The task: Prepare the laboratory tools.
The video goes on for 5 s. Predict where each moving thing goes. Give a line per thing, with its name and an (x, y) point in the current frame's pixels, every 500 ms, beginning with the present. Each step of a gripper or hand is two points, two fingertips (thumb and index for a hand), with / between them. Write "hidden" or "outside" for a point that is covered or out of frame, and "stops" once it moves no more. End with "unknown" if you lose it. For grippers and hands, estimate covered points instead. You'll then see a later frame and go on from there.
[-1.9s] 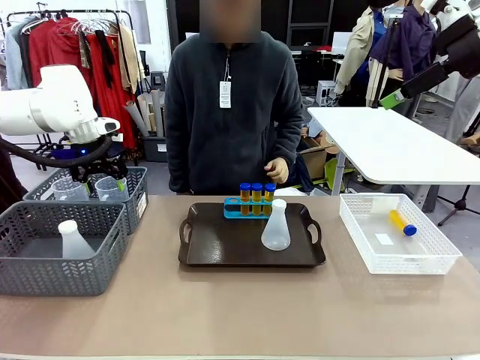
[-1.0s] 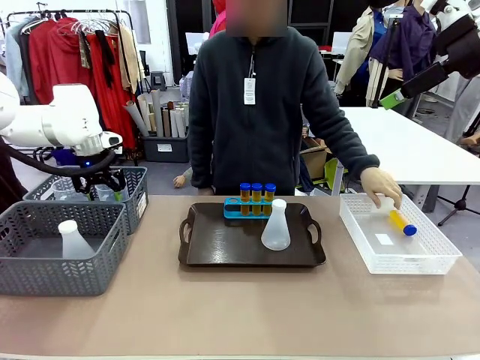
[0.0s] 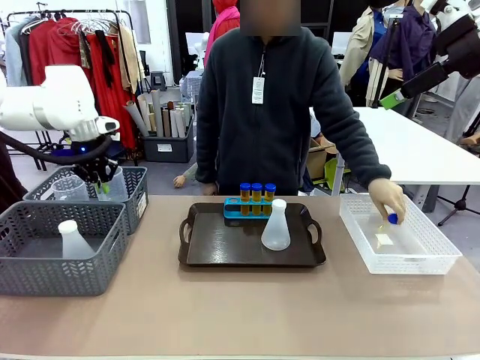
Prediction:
clear plastic measuring cup: (111, 187) (105, 156) (110, 133) (109, 125) (107, 119) (114, 96) (139, 69) (163, 85) (174, 95) (185, 113) (183, 127)
blue-capped test tube with yellow liquid: (389, 220) (328, 122) (302, 78) (286, 61) (272, 28) (265, 7) hidden hidden hidden (240, 83) (233, 148)
hand on the left: (216, 193)/(212, 202) (213, 196)/(209, 205) (211, 197)/(207, 207) (211, 198)/(206, 207) (211, 198)/(206, 208) (211, 198)/(206, 208) (210, 199)/(205, 209) (210, 199)/(205, 209) (210, 198)/(205, 208) (209, 197)/(204, 207) (205, 196)/(201, 206)
hand on the right: (386, 218)/(400, 223) (332, 123)/(336, 112) (297, 76)/(307, 64) (284, 58)/(295, 44) (276, 22)/(283, 10) (276, 2)/(279, 0) outside outside outside (238, 78)/(242, 66) (233, 147)/(233, 133)
robot's left gripper: (106, 194)/(102, 195) (97, 161)/(92, 161) (98, 138)/(94, 137) (92, 124)/(88, 123) (95, 130)/(91, 129) (85, 91)/(81, 89) (113, 67)/(110, 64) (141, 84)/(139, 81) (147, 89)/(144, 87) (173, 124)/(171, 122) (164, 125)/(162, 124)

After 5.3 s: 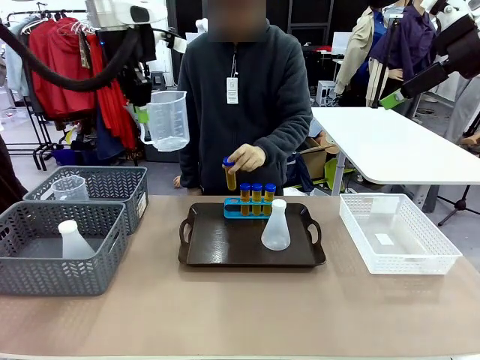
clear plastic measuring cup: (167, 121) (160, 119) (157, 118) (167, 124) (192, 148) (211, 180) (221, 196) (224, 198) (230, 208) (232, 220) (230, 224)
blue-capped test tube with yellow liquid: (230, 174) (232, 192) (233, 200) stops
hand on the left: (202, 196)/(197, 206) (195, 197)/(190, 207) (190, 198)/(186, 208) (191, 196)/(187, 205) (197, 188)/(193, 195) outside outside outside outside outside outside
hand on the right: (229, 172)/(229, 160) (234, 188)/(230, 180) (245, 171)/(247, 174) (269, 171)/(274, 182) (285, 180)/(284, 188) (289, 189)/(290, 196) (291, 192)/(293, 200) (296, 198)/(298, 206) stops
robot's left gripper: (146, 121)/(143, 120) (133, 118)/(130, 116) (135, 119)/(132, 117) (138, 121)/(135, 119) (171, 145)/(169, 143) (192, 179)/(190, 177) (203, 199)/(202, 197) (206, 201)/(204, 199) (214, 208)/(212, 205) (215, 223)/(214, 220) (212, 228)/(211, 225)

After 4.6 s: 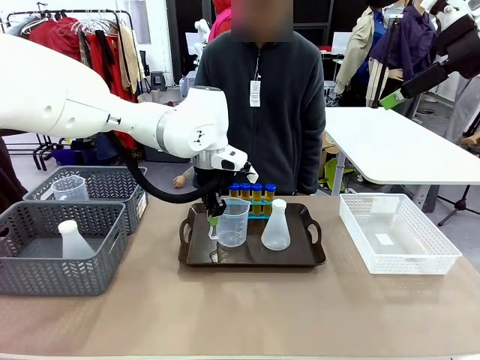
robot's left gripper: (214, 225)/(213, 222) (213, 227)/(210, 223) (214, 219)/(205, 206) (216, 210)/(203, 194) (217, 209)/(204, 193) (217, 209)/(204, 193) (220, 188)/(206, 175) (201, 140)/(190, 127) (184, 111)/(176, 97) (178, 106)/(170, 92) (179, 105)/(171, 92)

